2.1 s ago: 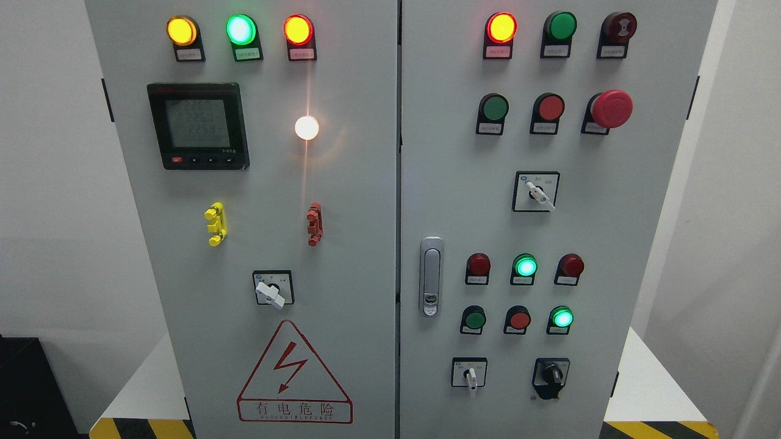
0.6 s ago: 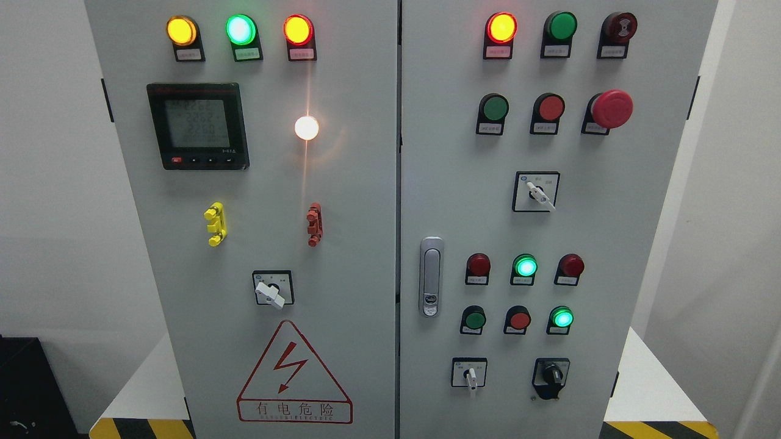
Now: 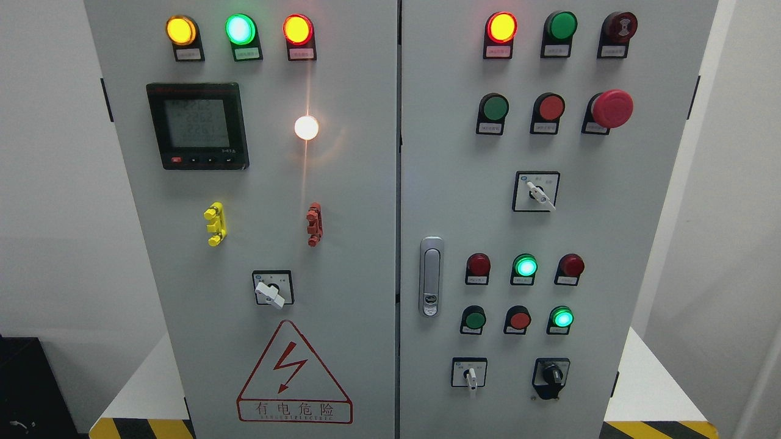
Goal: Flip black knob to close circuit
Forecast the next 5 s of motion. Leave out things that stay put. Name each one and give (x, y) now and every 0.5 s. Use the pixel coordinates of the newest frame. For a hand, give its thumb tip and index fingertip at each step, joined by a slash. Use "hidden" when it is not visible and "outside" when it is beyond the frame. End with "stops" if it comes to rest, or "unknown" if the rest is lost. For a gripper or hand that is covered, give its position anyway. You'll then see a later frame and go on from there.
grey robot hand: outside outside outside outside outside (543, 425)/(594, 422) (540, 411)/(590, 408) (537, 402)/(586, 399) (535, 394)/(583, 391) (534, 389)/(582, 385) (537, 388)/(585, 385)

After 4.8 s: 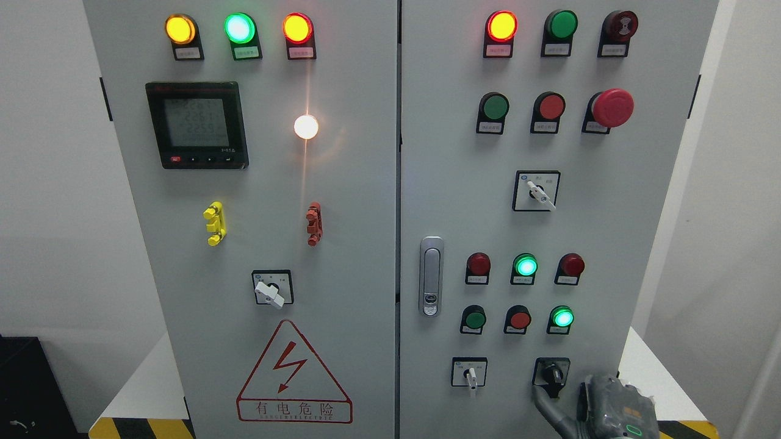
grey robot hand: (536, 388)/(583, 385) (539, 388)/(588, 385) (540, 389)/(589, 385) (541, 389)/(589, 385) (542, 389)/(590, 385) (546, 391)/(595, 387) (551, 393)/(601, 389) stops

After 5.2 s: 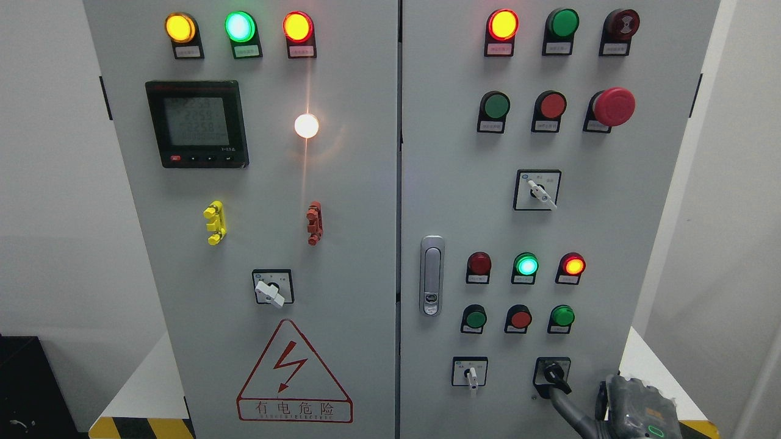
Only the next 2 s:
grey robot hand: (553, 390)/(603, 384) (544, 388)/(597, 382) (542, 395)/(591, 391) (548, 413)/(598, 409) outside

